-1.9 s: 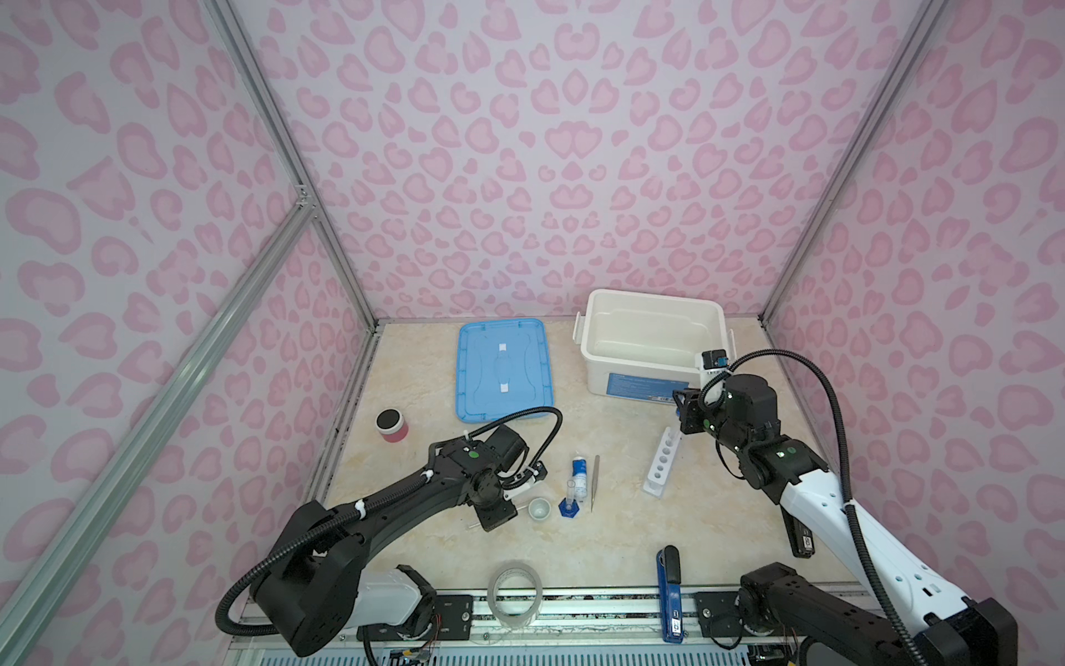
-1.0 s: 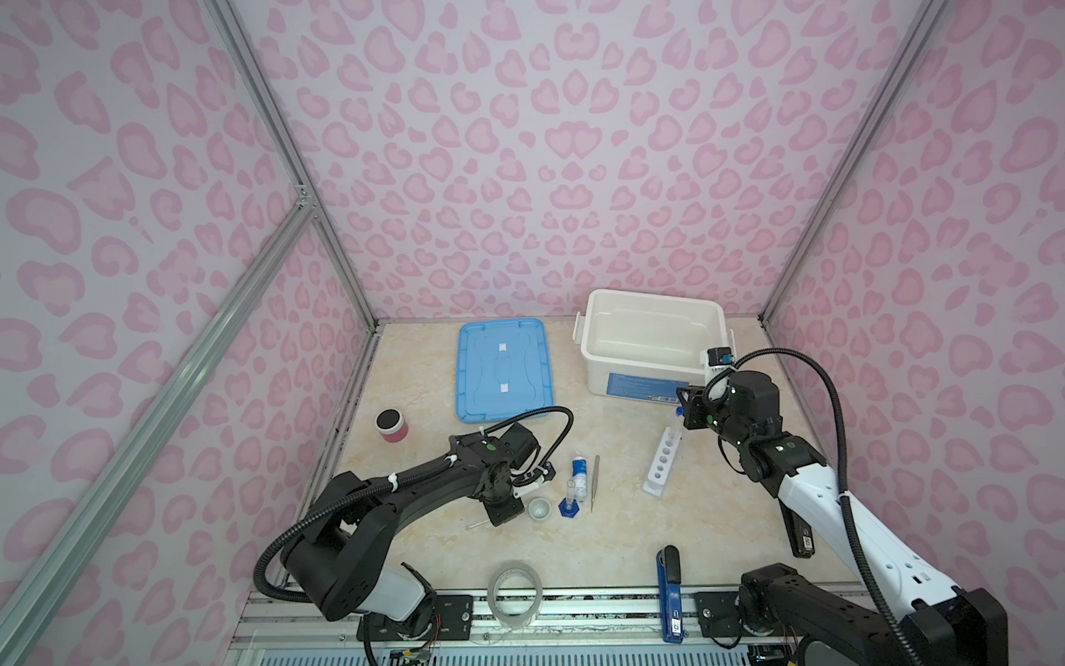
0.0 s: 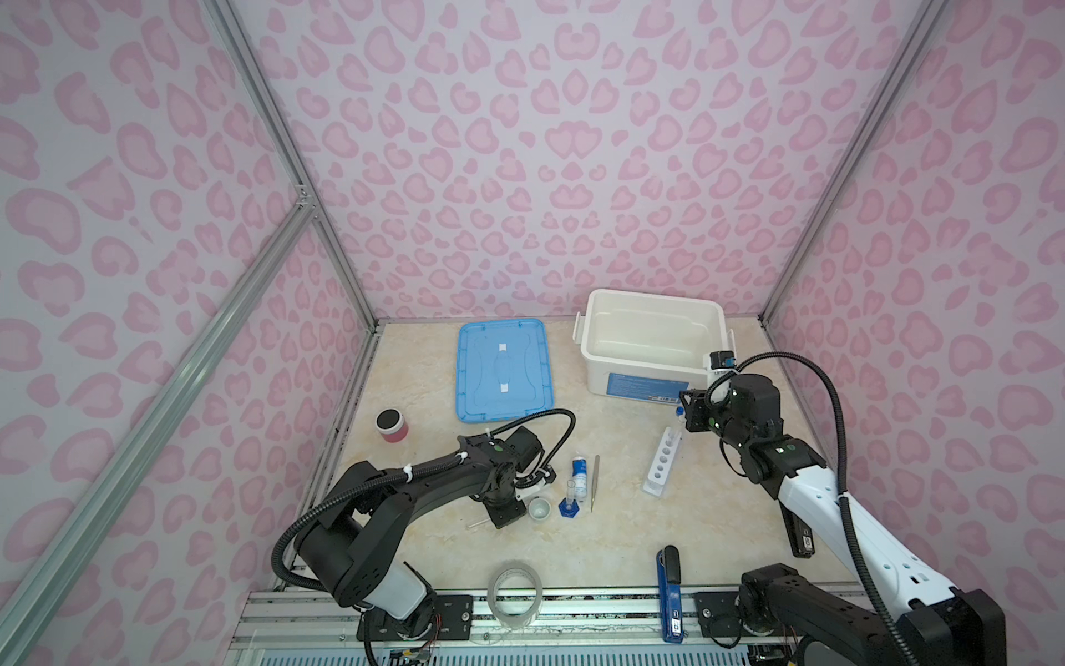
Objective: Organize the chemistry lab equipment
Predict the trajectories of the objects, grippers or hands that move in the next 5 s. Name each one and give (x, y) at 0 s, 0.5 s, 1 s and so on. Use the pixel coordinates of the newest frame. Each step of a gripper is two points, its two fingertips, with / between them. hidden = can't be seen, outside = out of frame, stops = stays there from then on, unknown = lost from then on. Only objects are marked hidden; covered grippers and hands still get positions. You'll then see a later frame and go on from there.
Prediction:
test tube with blue cap: (496, 518) (501, 499) (509, 477) (534, 430) (542, 425) (543, 425) (543, 425) (542, 425) (547, 423) (584, 418) (640, 425)
robot's left gripper: (504, 510)/(508, 519) (504, 505)/(506, 511) (506, 469)/(510, 474) (533, 434)/(537, 440) (544, 433)/(547, 439) (545, 433)/(548, 439) (545, 432)/(548, 438) (545, 432)/(548, 438) (541, 425)/(552, 445) (537, 419)/(550, 440) (534, 417)/(548, 438)
robot's right gripper: (681, 393)/(689, 393) (680, 392)/(689, 392) (664, 380)/(675, 378) (610, 394)/(623, 385) (574, 416)/(585, 402) (558, 421)/(567, 409) (552, 419)/(557, 411) (552, 417)/(555, 413) (553, 414)/(555, 410) (593, 404)/(596, 401) (646, 411)/(650, 409)

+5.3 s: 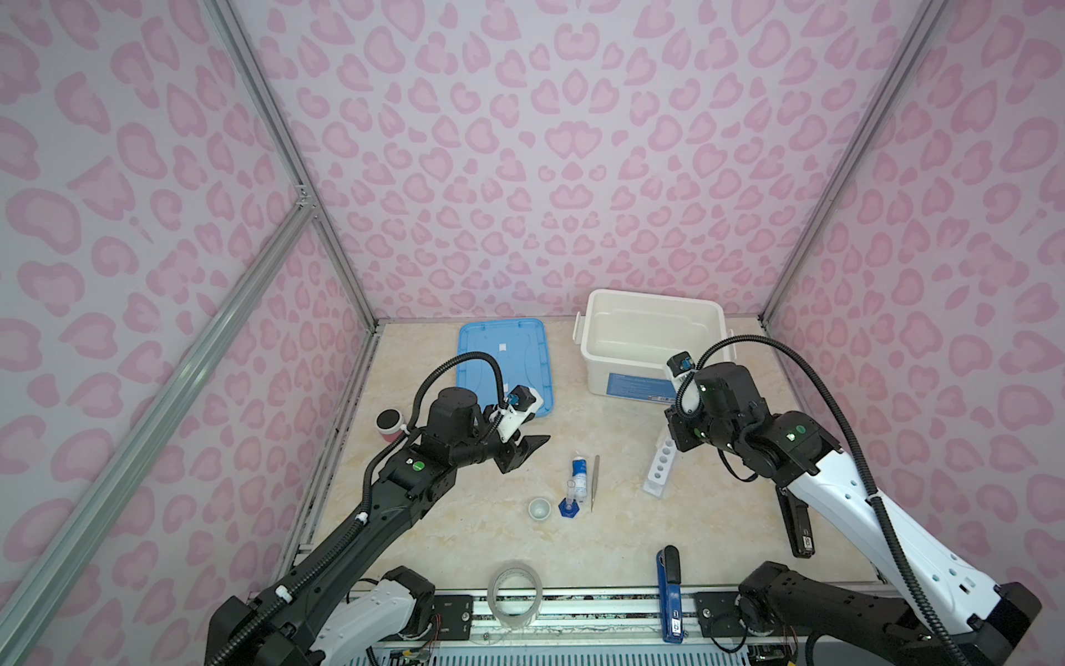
robot's right gripper: (668, 412)/(673, 410) (680, 416)/(686, 414) (678, 416)/(683, 415) (678, 417)/(683, 416) (678, 424)/(683, 423) (676, 429)/(682, 428) (675, 431)/(683, 430) (674, 435)/(685, 433) (673, 435)/(687, 433) (671, 419)/(688, 416) (661, 405)/(680, 399)

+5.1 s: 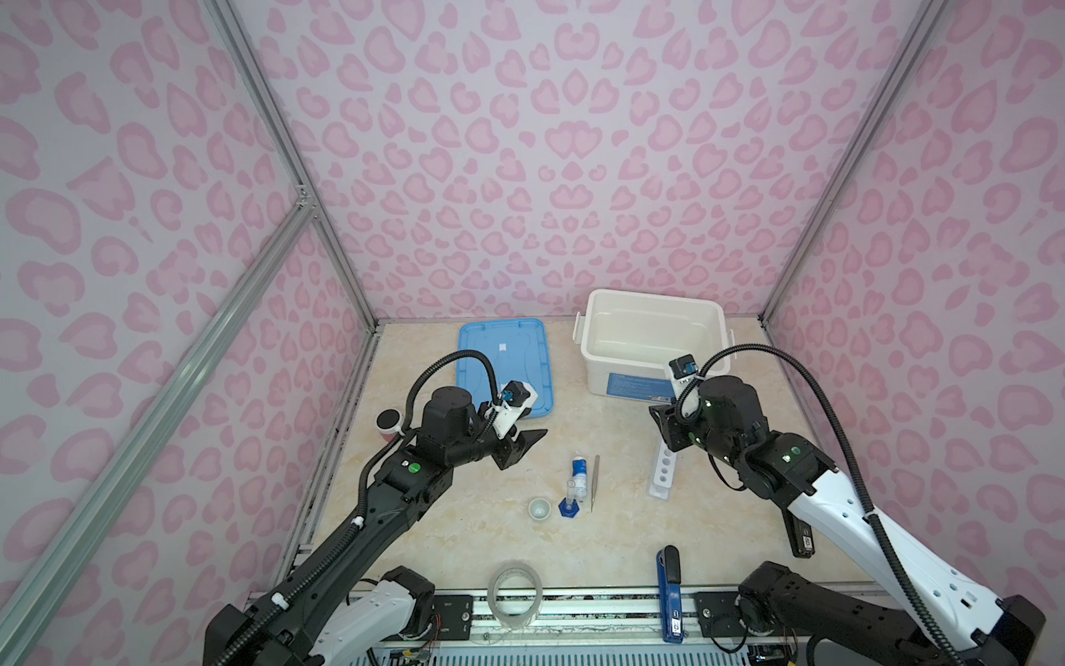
graduated cylinder with blue base: (569, 496) (569, 496) (569, 496) (569, 496) (569, 496) (569, 496) (569, 496) (571, 470) (578, 428) (603, 367) (615, 336)
robot's right gripper: (650, 409)/(669, 402) (622, 446)/(640, 432) (606, 476)/(623, 460) (592, 487)/(608, 469) (571, 499)/(585, 479) (557, 495)/(568, 478) (559, 489)/(564, 481) (558, 481)/(562, 475) (573, 415)/(577, 410) (594, 354)/(600, 349) (605, 318)/(611, 314)

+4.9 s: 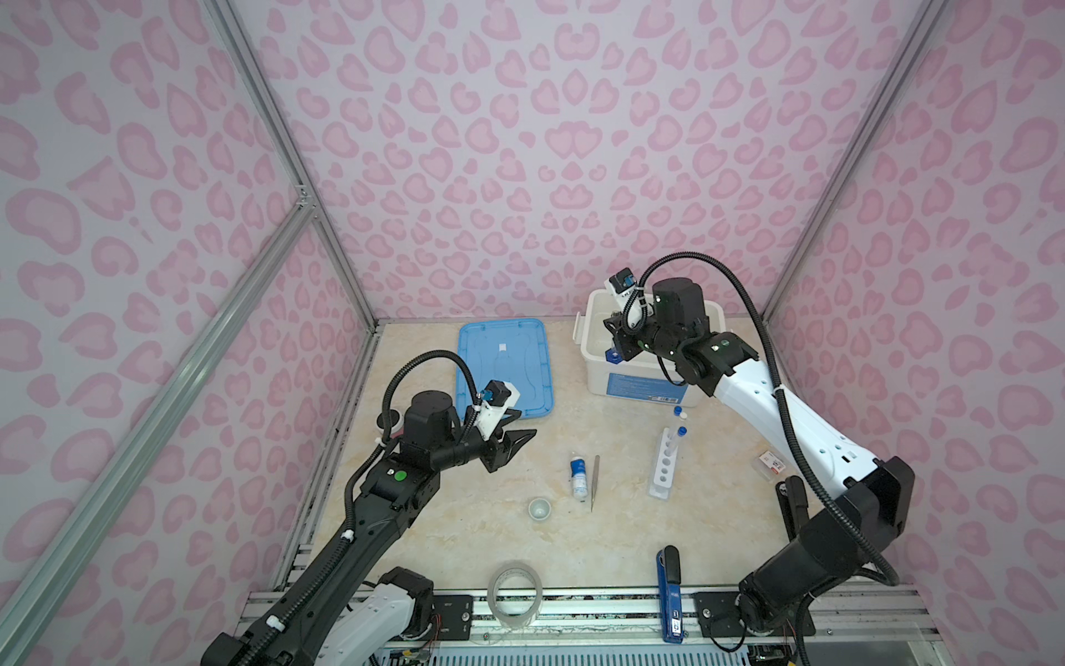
robot's left gripper: (521, 414)/(534, 431) (521, 410)/(535, 427) (518, 409)/(533, 425) (515, 410)/(530, 426) (515, 410)/(531, 426) (515, 410)/(530, 425) (515, 411)/(530, 426) (513, 413)/(529, 429) (514, 414)/(529, 431) (513, 412)/(529, 428) (500, 428)/(518, 443)
robot's right gripper: (605, 322)/(611, 318) (607, 305)/(612, 302) (601, 310)/(606, 307) (596, 313)/(601, 311) (595, 323)/(599, 321) (594, 326)/(598, 323) (592, 324)/(601, 319) (596, 309)/(606, 303) (605, 296)/(616, 288) (597, 354)/(613, 343) (575, 428)/(588, 416)

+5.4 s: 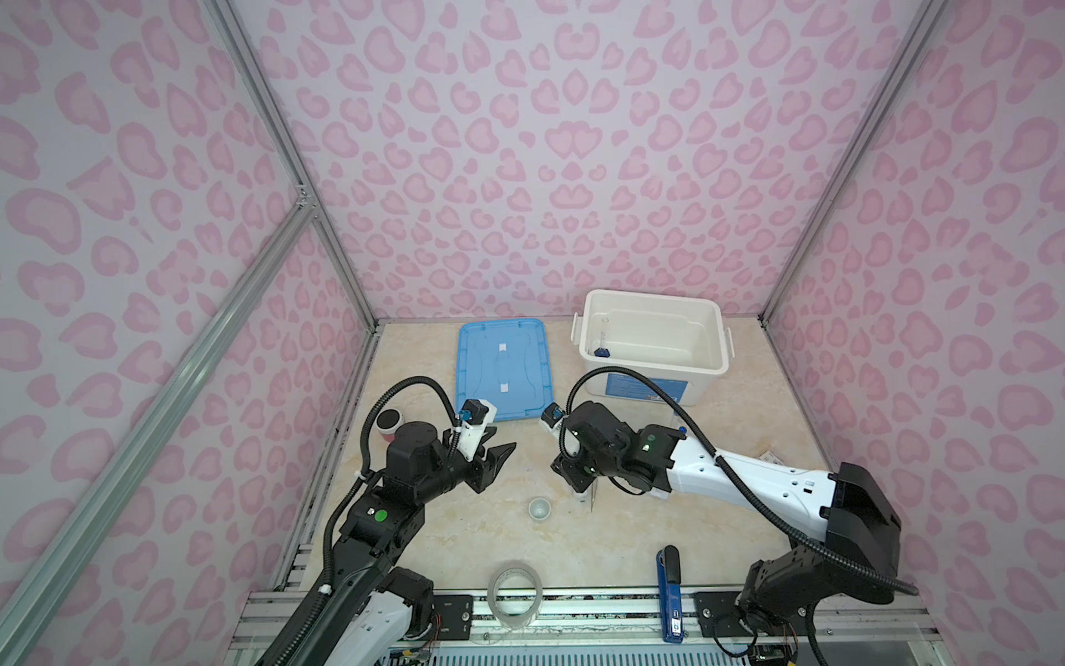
small clear glass dish: (539, 508) (539, 508) (539, 508) (540, 508) (541, 508) (541, 506) (550, 478) (568, 424) (599, 367) (623, 334) (622, 336)
robot's right gripper: (553, 468)/(565, 456) (541, 498)/(554, 488) (542, 500)/(554, 490) (542, 505)/(553, 497) (542, 508)/(551, 502) (545, 504)/(547, 503) (552, 481)/(553, 481) (574, 417)/(576, 416) (605, 357)/(606, 356) (632, 323)/(634, 323) (626, 335)/(627, 335)

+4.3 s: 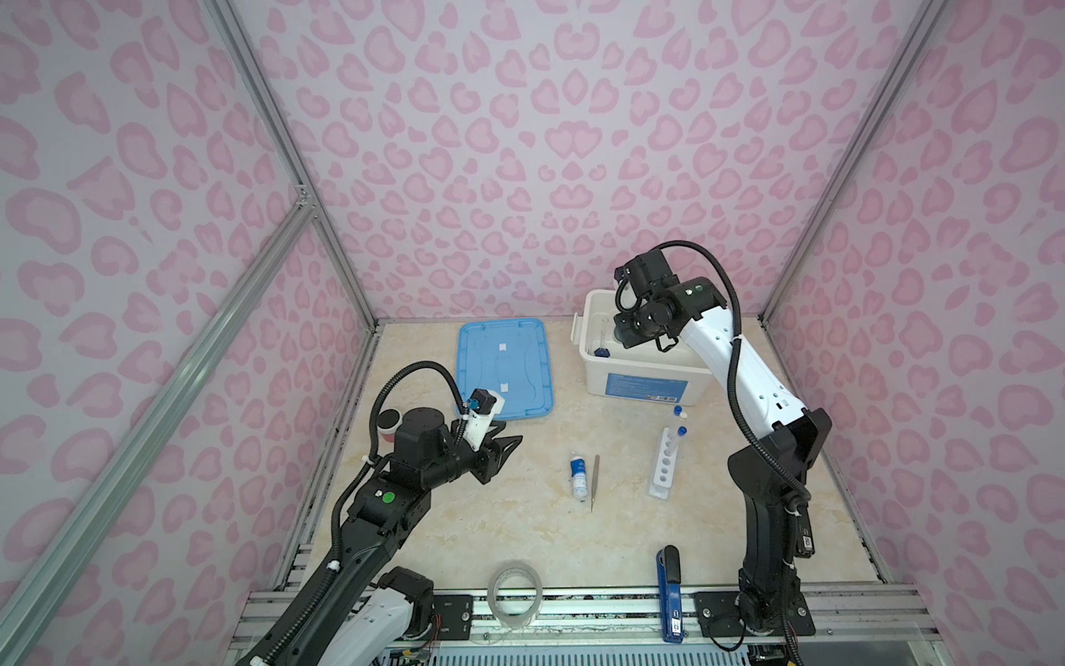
robot's right gripper: (628, 331)/(630, 331) (629, 330)/(630, 330) (623, 340)/(624, 340) (619, 346)/(620, 345) (621, 347)/(622, 346) (619, 352)/(620, 351) (617, 355)/(618, 355) (617, 358)/(618, 358) (615, 357)/(619, 356) (613, 356)/(622, 353) (620, 338)/(631, 335)

